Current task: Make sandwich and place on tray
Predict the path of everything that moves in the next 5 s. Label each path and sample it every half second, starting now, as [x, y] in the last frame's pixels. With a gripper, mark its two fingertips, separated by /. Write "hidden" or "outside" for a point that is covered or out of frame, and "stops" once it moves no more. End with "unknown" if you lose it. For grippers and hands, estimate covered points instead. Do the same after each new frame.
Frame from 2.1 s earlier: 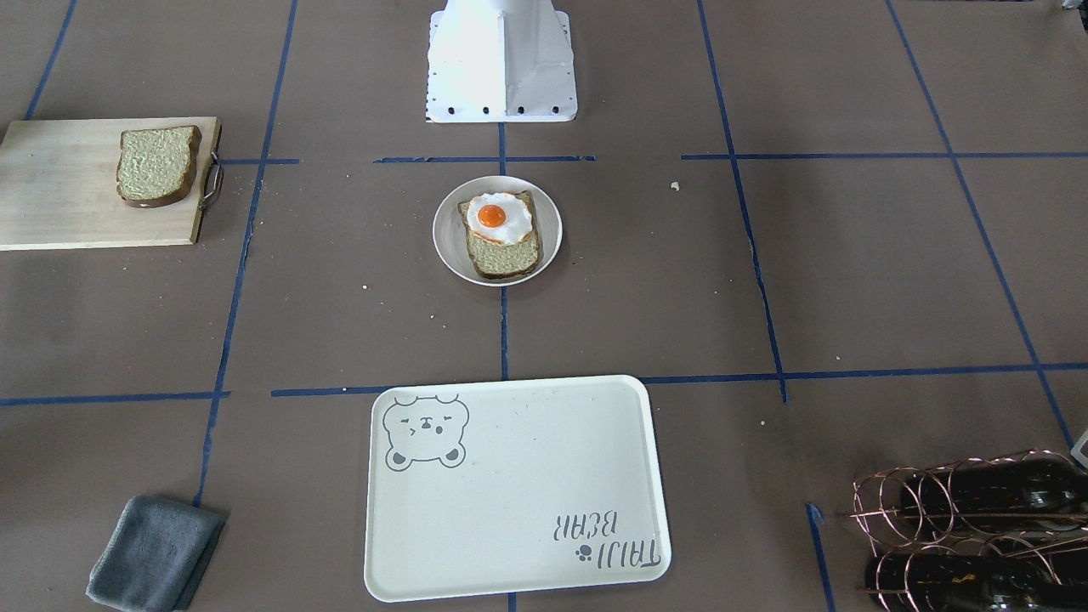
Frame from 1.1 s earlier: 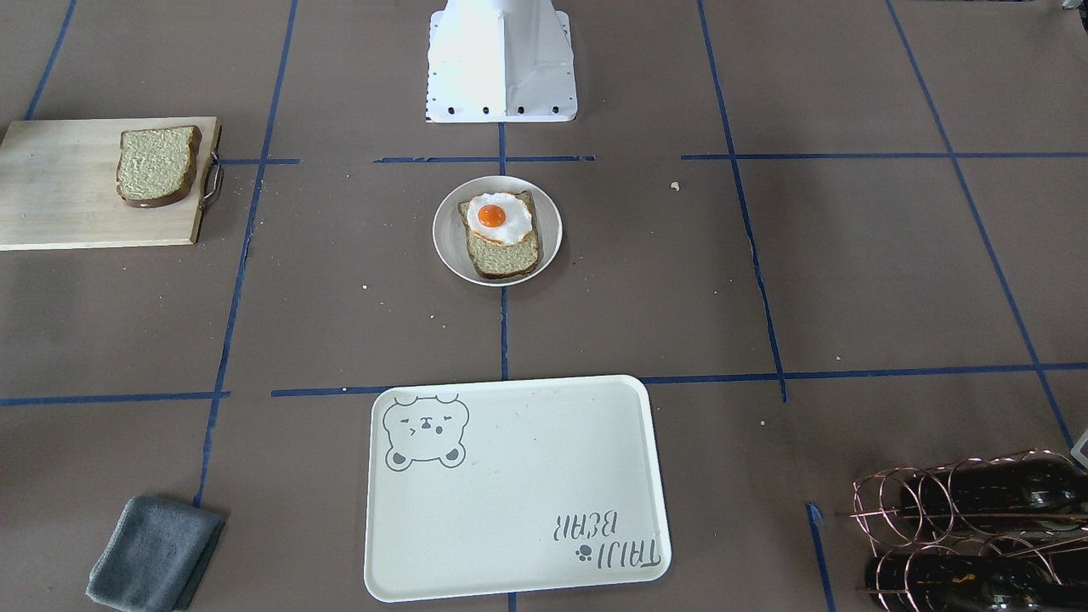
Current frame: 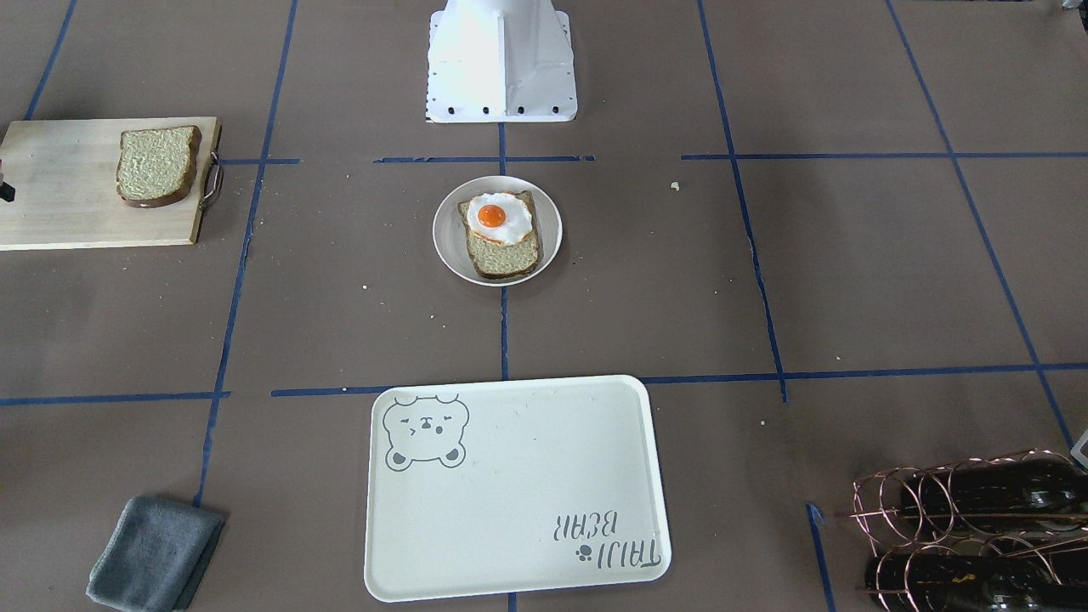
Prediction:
plain bread slice: [158, 165] [158, 165] [158, 165] [158, 165] [160, 164] [165, 160] [177, 157] [189, 155] [331, 186] [437, 208] [464, 212]
robot's right gripper: [9, 198]/outside [96, 174]/[44, 186] [134, 167]/[90, 176] [145, 169]/[110, 176] [132, 171]/[123, 173] [128, 164]/[127, 164] [130, 147]/[129, 147] [150, 149]/[149, 150] [281, 187]/[280, 188] [427, 210]/[427, 210] [458, 214]/[457, 214]

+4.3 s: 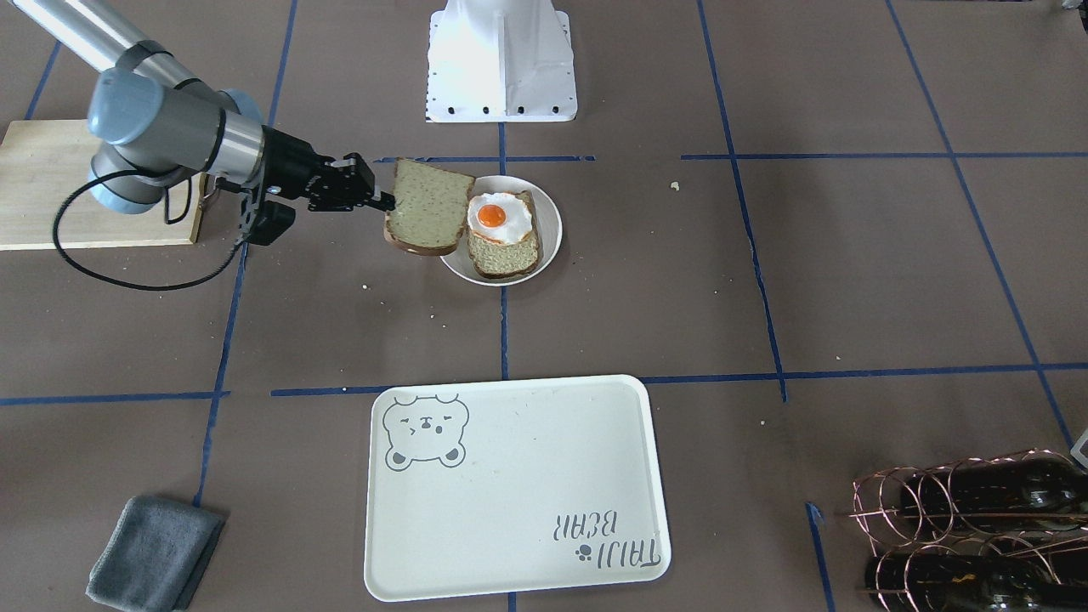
plain bread slice: [428, 207] [455, 211] [482, 214] [496, 216] stops
robot's left gripper: outside outside outside outside outside [1022, 244]/[967, 224] [807, 213]/[763, 204] [631, 200]/[596, 197] [582, 205]/[559, 204] [569, 207]/[547, 206] [561, 212]/[542, 211]
robot's right gripper: [392, 206]/[392, 206] [455, 213]/[454, 214] [460, 220]/[459, 221] [465, 224]/[463, 225] [475, 217]/[442, 242] [402, 234]/[362, 256] [289, 243]/[249, 258] [250, 234]/[211, 249] [247, 226]/[209, 241] stops

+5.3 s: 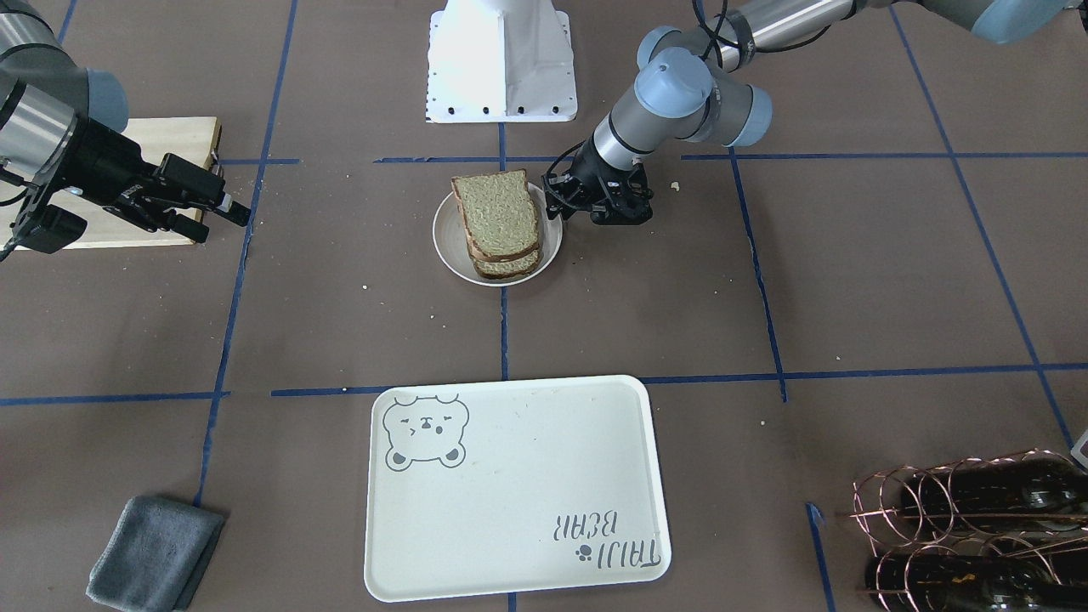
plain bread slice: [496, 216] [499, 213] [501, 222] [504, 238] [507, 261] [510, 362] [511, 450] [493, 445] stops
round white plate: [496, 229] [499, 229] [502, 239] [505, 255] [509, 278] [516, 377] [520, 463] [501, 457] stops
egg-topped bread slice: [501, 235] [503, 233] [506, 243] [510, 259] [514, 281] [520, 378] [523, 462] [505, 456] stops
robot's left gripper: [559, 216]/[545, 216] [558, 225]/[547, 225] [554, 225]/[546, 225] [546, 222]/[543, 222] [566, 256]/[563, 256] [587, 366]/[585, 367] [566, 412]/[564, 414] [548, 408]/[546, 410] [545, 405]/[539, 410] [577, 396]/[555, 408] [706, 332]/[681, 333]
robot's right gripper: [246, 220]/[208, 236] [245, 218]/[207, 234] [244, 213]/[206, 229] [244, 210]/[206, 227] [235, 199]/[198, 217] [227, 189]/[190, 208] [226, 185]/[189, 204] [227, 185]/[190, 204] [227, 184]/[190, 203] [220, 190]/[183, 207] [163, 229]/[121, 235]

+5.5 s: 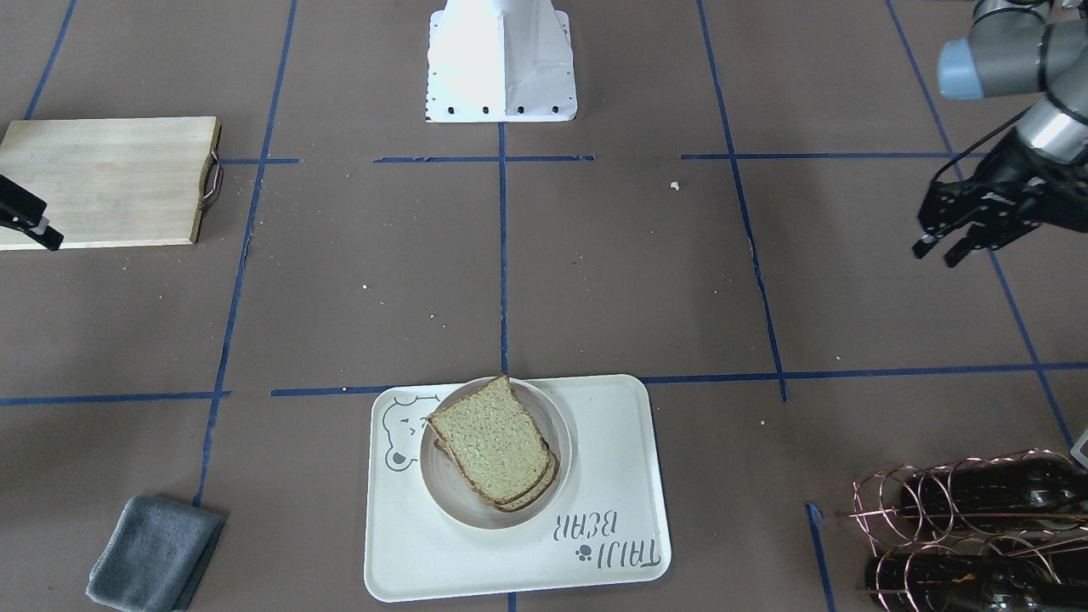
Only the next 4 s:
robot's left gripper: [943, 265]/[914, 257] outside outside outside outside stops
robot's right gripper: [57, 244]/outside outside outside stops

